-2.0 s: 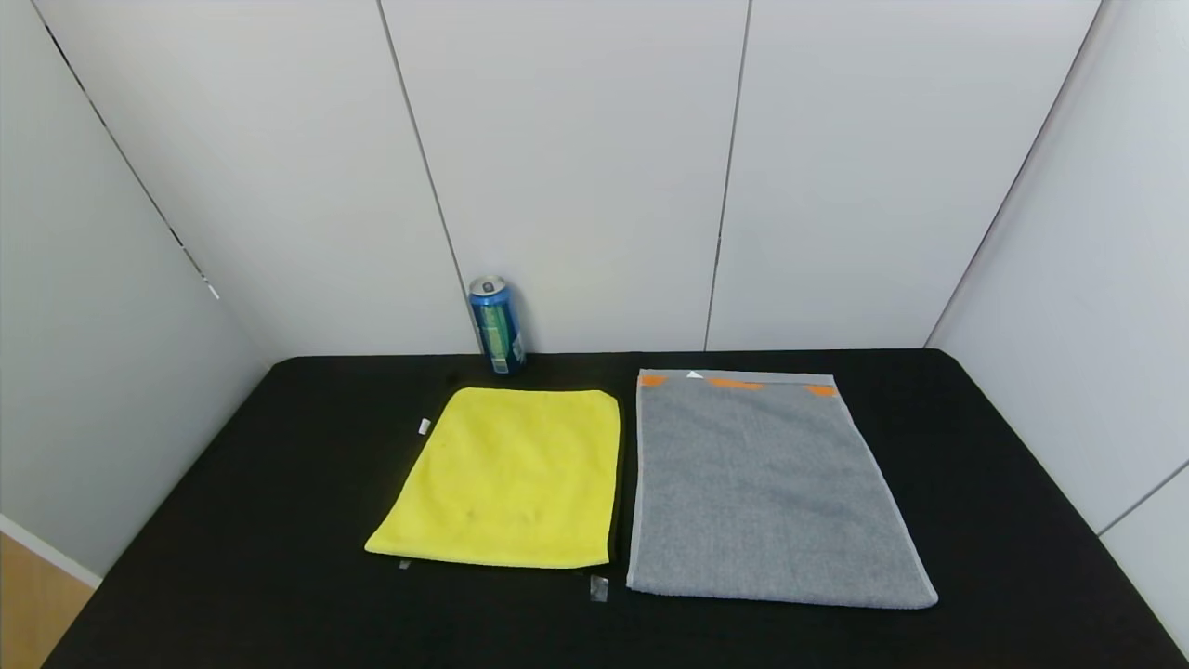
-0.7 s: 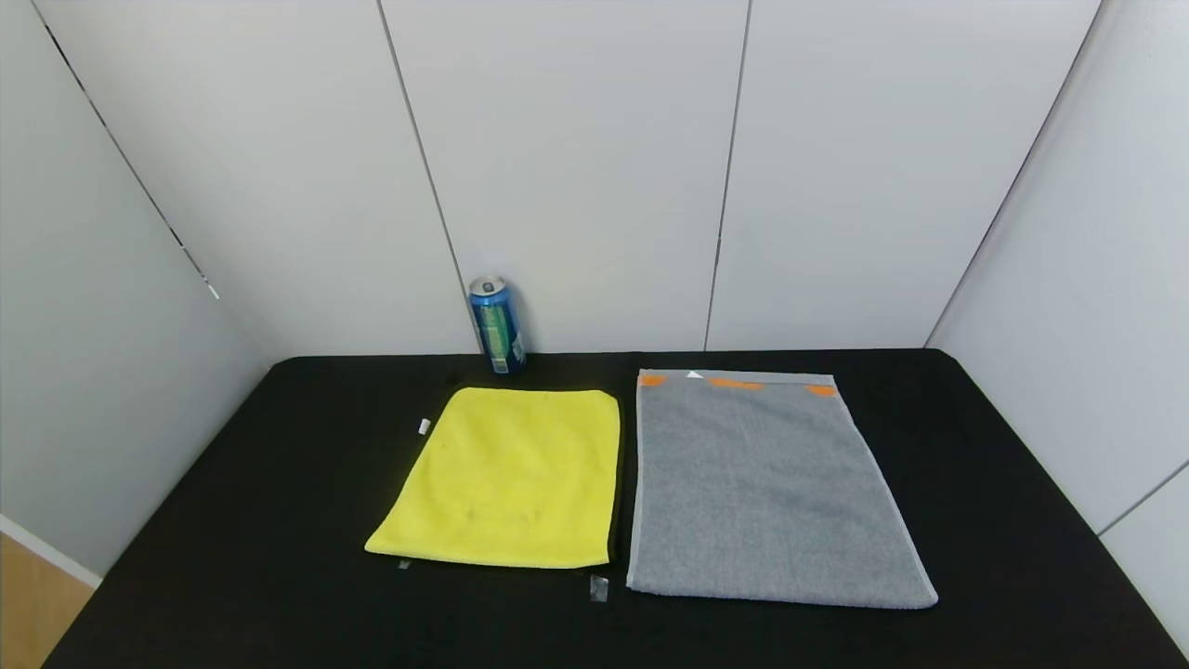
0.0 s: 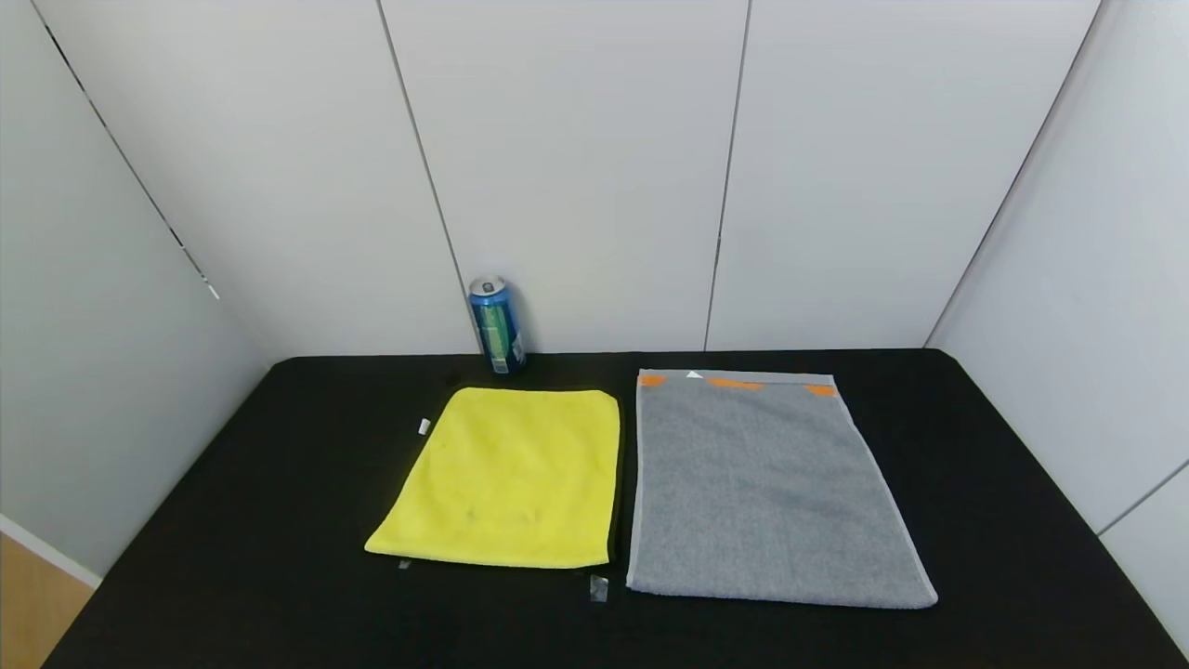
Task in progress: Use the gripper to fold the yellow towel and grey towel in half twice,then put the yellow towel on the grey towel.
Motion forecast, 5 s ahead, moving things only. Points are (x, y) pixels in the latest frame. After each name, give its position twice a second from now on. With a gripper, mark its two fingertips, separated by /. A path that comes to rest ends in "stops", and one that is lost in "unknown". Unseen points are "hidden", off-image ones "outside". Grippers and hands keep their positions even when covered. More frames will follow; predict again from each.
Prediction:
robot's left gripper: outside outside/(1, 666) (93, 465)/(204, 491) (282, 426)/(375, 440) (439, 430)/(521, 433) (552, 498)/(628, 503) (579, 531)/(650, 537) (611, 554)/(679, 566) (613, 571)/(680, 583) (618, 579)/(685, 592) (624, 583)/(690, 597)
robot's right gripper: outside outside (1172, 384)/outside (967, 362)/(1050, 378) (851, 381)/(924, 402) (859, 417)/(917, 446) (904, 442)/(955, 474) (932, 463)/(979, 497) (931, 467)/(978, 501) stops

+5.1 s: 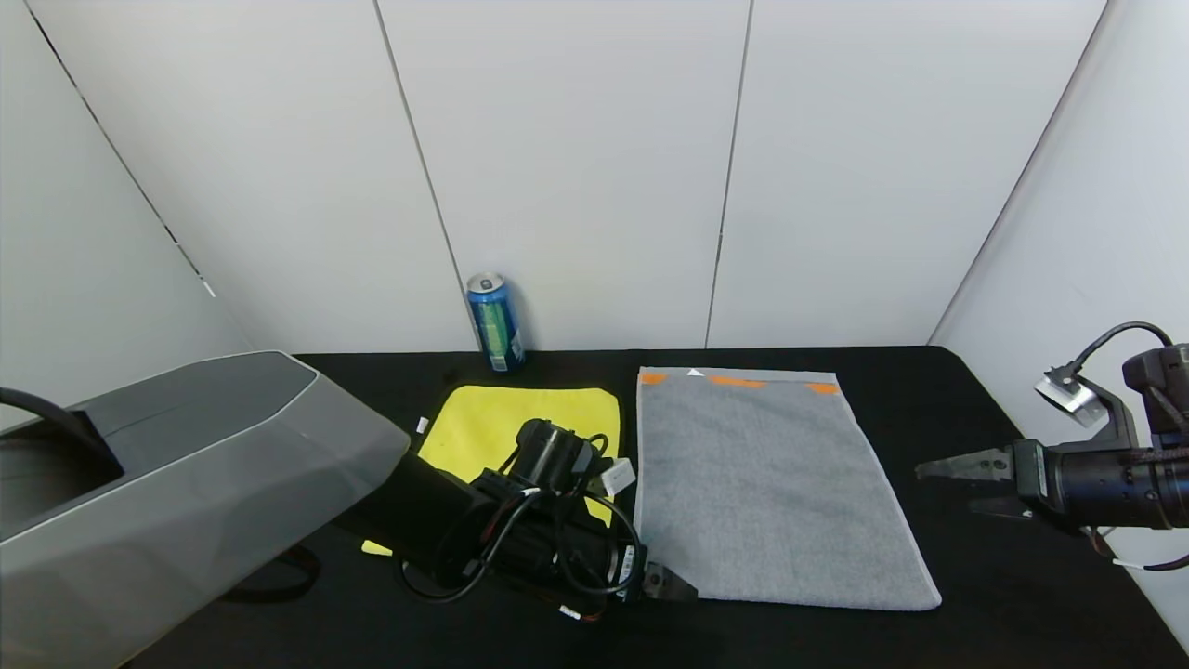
robot's left gripper: (625, 581)/(691, 596) (629, 577)/(695, 592) (643, 582)/(676, 589) (656, 587)/(660, 588) (658, 579)/(661, 580) stops
robot's right gripper: (928, 474)/(975, 508) (927, 474)/(975, 508) (926, 476)/(973, 510) (923, 477)/(971, 511) (919, 480)/(966, 515) (907, 495)/(956, 530) (906, 522)/(956, 558) (907, 538)/(964, 573) (894, 557)/(960, 584) (879, 571)/(951, 592) (868, 577)/(943, 595)

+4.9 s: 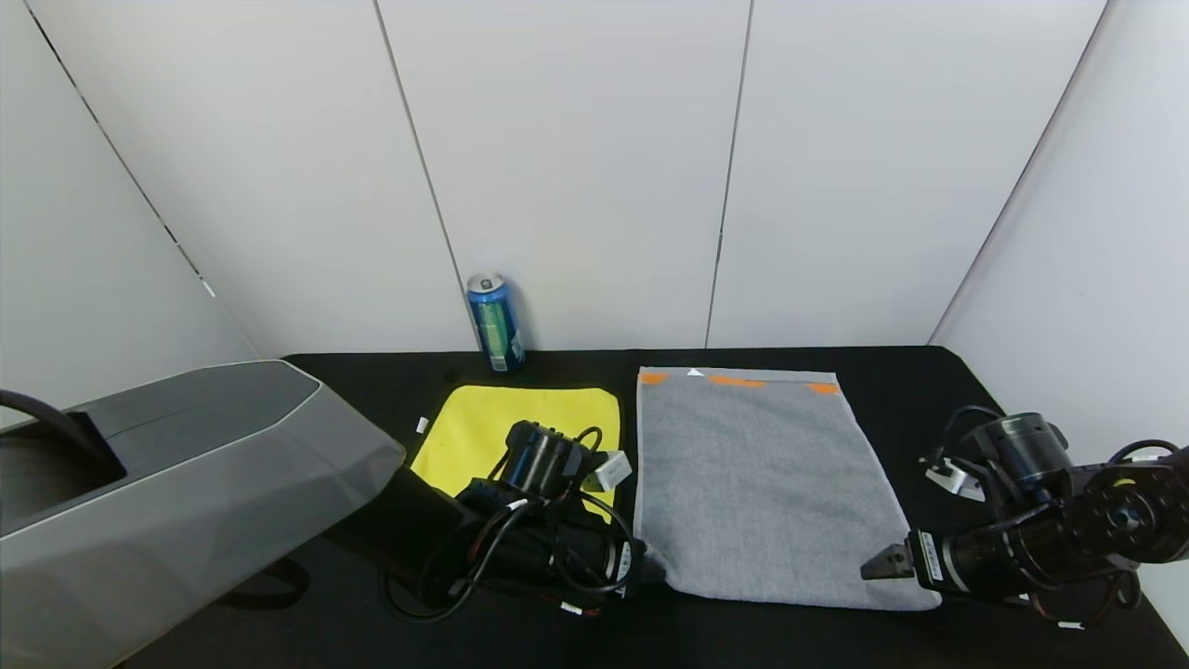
robot's left gripper: (657, 576)/(660, 577) (657, 575)/(660, 576) (657, 575)/(660, 576) (657, 575)/(660, 576) (655, 573)/(658, 574) (650, 565)/(658, 567) (632, 564)/(675, 574) (620, 580)/(678, 596) (626, 579)/(689, 600) (635, 582)/(683, 600) (655, 589)/(658, 591)
robot's right gripper: (869, 576)/(943, 595) (864, 575)/(939, 594) (883, 581)/(922, 591) (901, 586)/(905, 587) stops

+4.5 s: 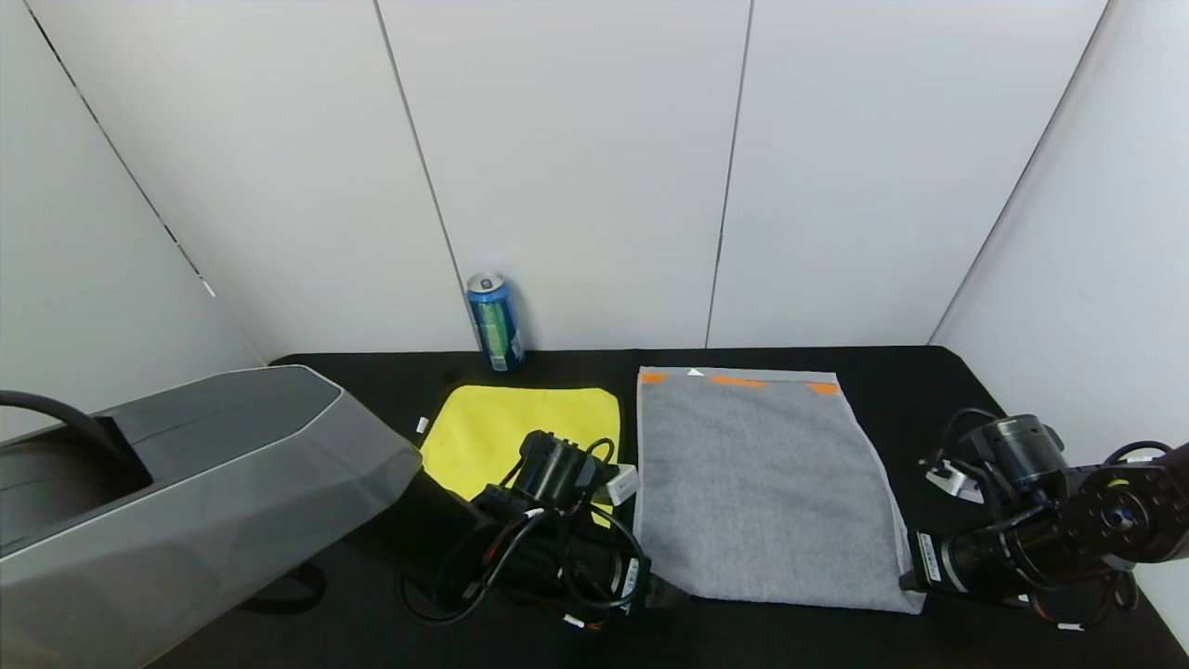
robot's left gripper: (636, 583)/(681, 599) (655, 589)/(658, 590) (653, 588)/(657, 589) (640, 580)/(661, 587) (627, 576)/(674, 591) (627, 574)/(686, 590) (632, 564)/(695, 580) (641, 566)/(678, 576) (658, 567)/(662, 568) (652, 571)/(657, 573) (644, 583)/(648, 584)

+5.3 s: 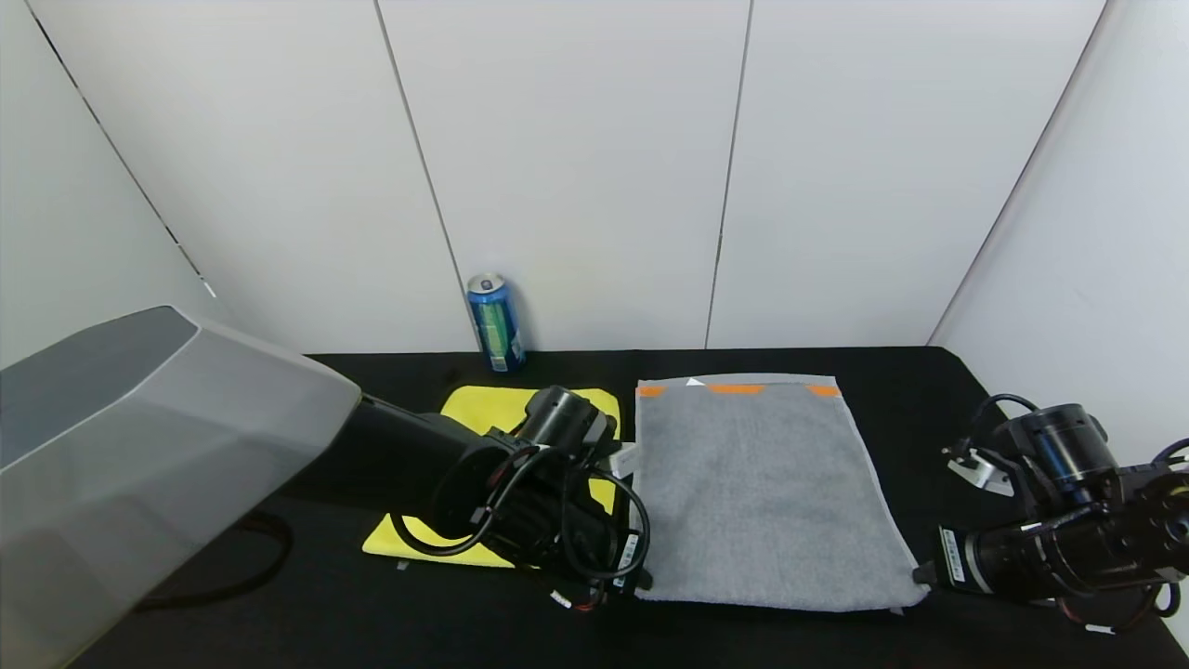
grey towel: (760, 502) (760, 513) (765, 532) (763, 525) (762, 506) (763, 496) (762, 493) (756, 490) (749, 486) stops
robot's left gripper: (638, 583)/(643, 584) (625, 592)/(630, 594) (614, 608)/(619, 610) (605, 600)/(610, 602) (607, 541)/(612, 542) (630, 512)/(634, 513) (635, 478)/(640, 480) (632, 464)/(636, 466) (628, 458)/(632, 459) (619, 450)/(648, 459) (604, 436)/(652, 448)
robot's right gripper: (920, 580)/(925, 581) (948, 589)/(953, 590) (988, 623)/(993, 625) (989, 600)/(994, 601) (964, 542)/(969, 543) (936, 484)/(940, 486) (923, 456)/(928, 457) (899, 435)/(903, 437) (876, 429)/(879, 430) (867, 435)/(883, 440) (851, 419)/(894, 432)

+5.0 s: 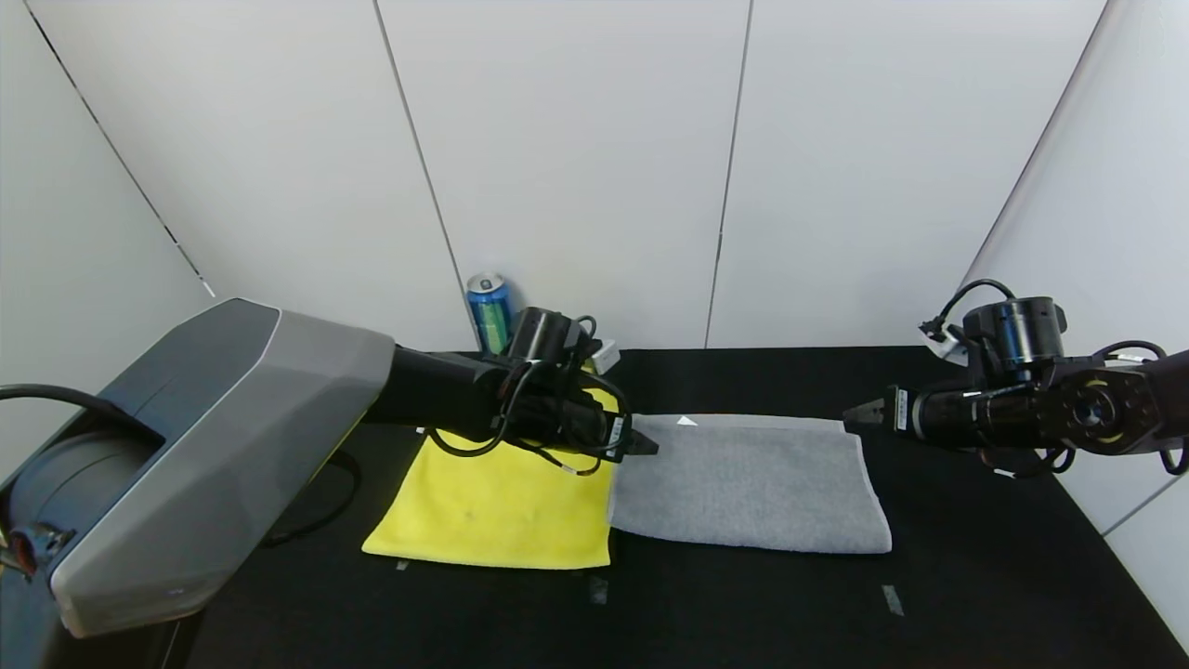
robot's left gripper: (604, 436)/(652, 448) (595, 428)/(651, 440) (587, 418)/(645, 429) (585, 415)/(645, 425) (585, 414)/(645, 425) (584, 413)/(644, 423) (575, 354)/(641, 362) (576, 359)/(641, 367) (582, 408)/(644, 418) stops
robot's right gripper: (851, 419)/(894, 432) (848, 424)/(902, 439) (835, 454)/(893, 468) (824, 477)/(884, 491) (816, 485)/(877, 498) (813, 491)/(874, 503) (828, 499)/(856, 505) (839, 501)/(844, 502) stops

